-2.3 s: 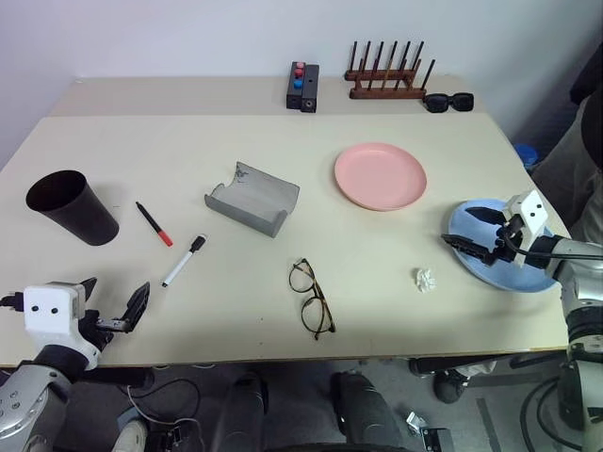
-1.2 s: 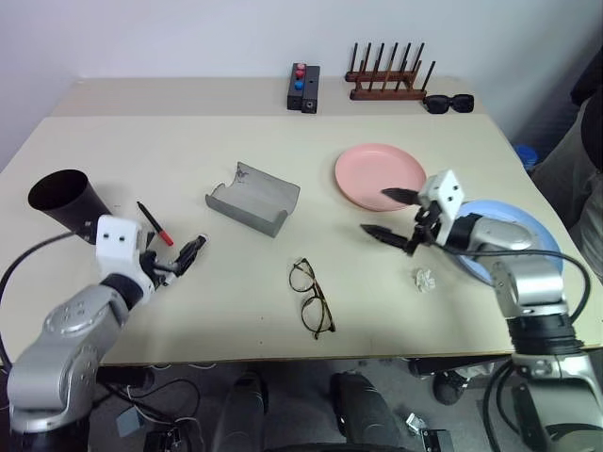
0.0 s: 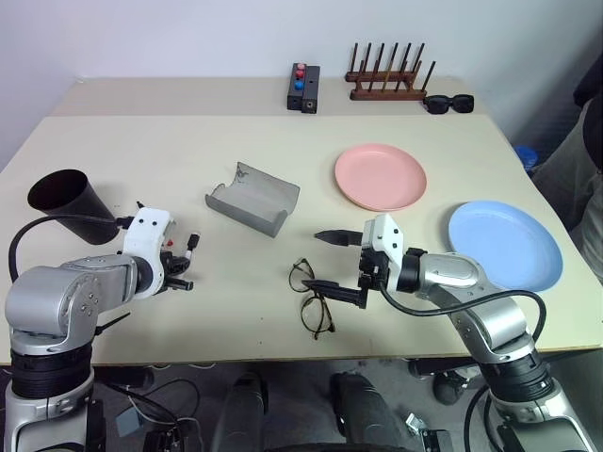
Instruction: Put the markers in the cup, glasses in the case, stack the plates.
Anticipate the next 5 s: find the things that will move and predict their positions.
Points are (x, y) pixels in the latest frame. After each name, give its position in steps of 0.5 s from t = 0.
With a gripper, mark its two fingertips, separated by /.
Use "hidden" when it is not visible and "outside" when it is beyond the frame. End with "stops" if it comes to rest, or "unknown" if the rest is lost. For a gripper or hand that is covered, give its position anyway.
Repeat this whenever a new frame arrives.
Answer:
white marker with black cap: (185, 260) (78, 133) (40, 120) (33, 142) hidden hidden hidden hidden hidden hidden hidden
black marker with red cap: (154, 223) (154, 223) (154, 223) (154, 223) (154, 223) hidden hidden (142, 184) (85, 132) (19, 136) hidden
left gripper: (175, 256)/(187, 262) (78, 142)/(88, 141) (45, 129)/(53, 128) (37, 149)/(45, 147) (27, 162)/(50, 155) (57, 181)/(89, 173) (125, 210)/(149, 206) (138, 190)/(149, 188) (92, 153)/(102, 150) (32, 162)/(42, 157) (29, 169)/(49, 161)
right gripper: (301, 282)/(314, 235) (262, 254)/(280, 208) (237, 233)/(262, 187) (234, 230)/(260, 186) (235, 231)/(260, 188) (236, 231)/(261, 188) (238, 229)/(263, 187) (238, 230)/(264, 188) (236, 230)/(262, 188) (232, 230)/(256, 188) (232, 231)/(256, 189)

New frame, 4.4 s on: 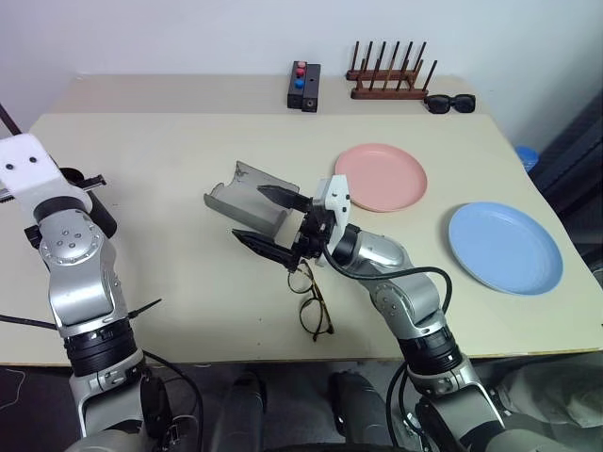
gray glasses case: (253, 200) (253, 200) (253, 200) (253, 201) (252, 202) (245, 206) (235, 234) (229, 252) (227, 248) stops
tortoiseshell eyeglasses: (312, 299) (312, 299) (312, 299) (311, 299) (310, 299) (309, 299) (311, 299) (312, 299) (312, 299) (310, 297) (295, 270)
left gripper: (32, 160)/(41, 156) (30, 167)/(48, 161) (27, 174)/(55, 165) (92, 184)/(117, 185) (176, 194)/(193, 212) (230, 215)/(237, 231) (221, 251)/(227, 264) (223, 271)/(224, 288) (220, 261)/(226, 278) (217, 260)/(227, 277) (197, 267)/(211, 281)
right gripper: (232, 230)/(256, 187) (232, 231)/(256, 188) (232, 233)/(256, 189) (253, 240)/(275, 196) (279, 250)/(299, 205) (299, 256)/(317, 211) (302, 267)/(317, 222) (314, 287)/(324, 246) (307, 298)/(324, 263) (305, 300)/(319, 279) (294, 272)/(299, 265)

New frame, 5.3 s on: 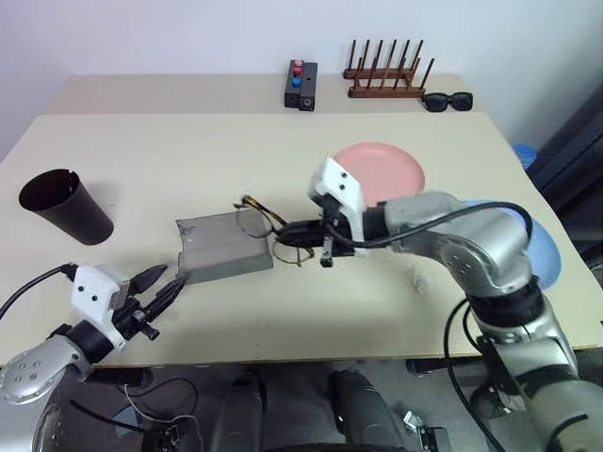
gray glasses case: (224, 246) (224, 247) (220, 249) (219, 250) (222, 248) (226, 250) (227, 260) (228, 263) (228, 263) (230, 263) (235, 262)
tortoiseshell eyeglasses: (274, 232) (234, 244) (220, 257) (220, 258) (222, 256) (226, 255) (227, 256) hidden hidden hidden hidden
pink plate: (378, 175) (378, 175) (374, 175) (372, 175) (376, 175) (379, 176) (379, 176) (379, 176) (378, 175) (406, 151) (484, 180)
left gripper: (168, 266)/(187, 277) (155, 277)/(175, 287) (151, 277)/(172, 286) (160, 237)/(176, 244) (179, 182)/(187, 186) (199, 212)/(205, 216) (213, 224)/(219, 229) (223, 216)/(228, 219) (256, 234)/(260, 239) (266, 225)/(270, 229) (276, 223)/(280, 227)
right gripper: (275, 238)/(279, 231) (238, 249)/(241, 241) (227, 258)/(226, 245) (241, 257)/(237, 228) (274, 272)/(276, 239) (301, 268)/(307, 236) (318, 244)/(329, 214) (336, 215)/(356, 189) (360, 210)/(370, 196) (390, 201)/(400, 189) (448, 227)/(458, 210)

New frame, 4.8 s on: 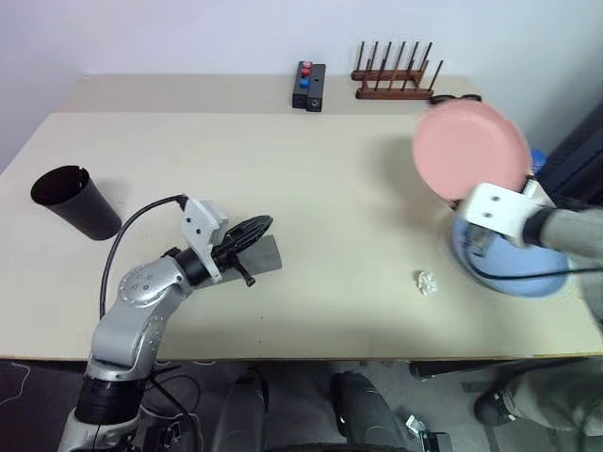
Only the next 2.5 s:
pink plate: (472, 153) (501, 219) (513, 246) (514, 247) (510, 246) (509, 245)
crumpled white paper: (427, 282) (430, 283) (431, 285) (465, 255) hidden hidden
left gripper: (269, 216)/(273, 219) (286, 234)/(290, 238) (295, 243)/(298, 247) (291, 235)/(295, 239) (264, 220)/(268, 223) (171, 234)/(176, 236)
right gripper: (453, 206)/(463, 195) (440, 259)/(450, 233) (423, 288)/(431, 265) (451, 257)/(457, 246) (461, 235)/(472, 217) (406, 227)/(420, 208)

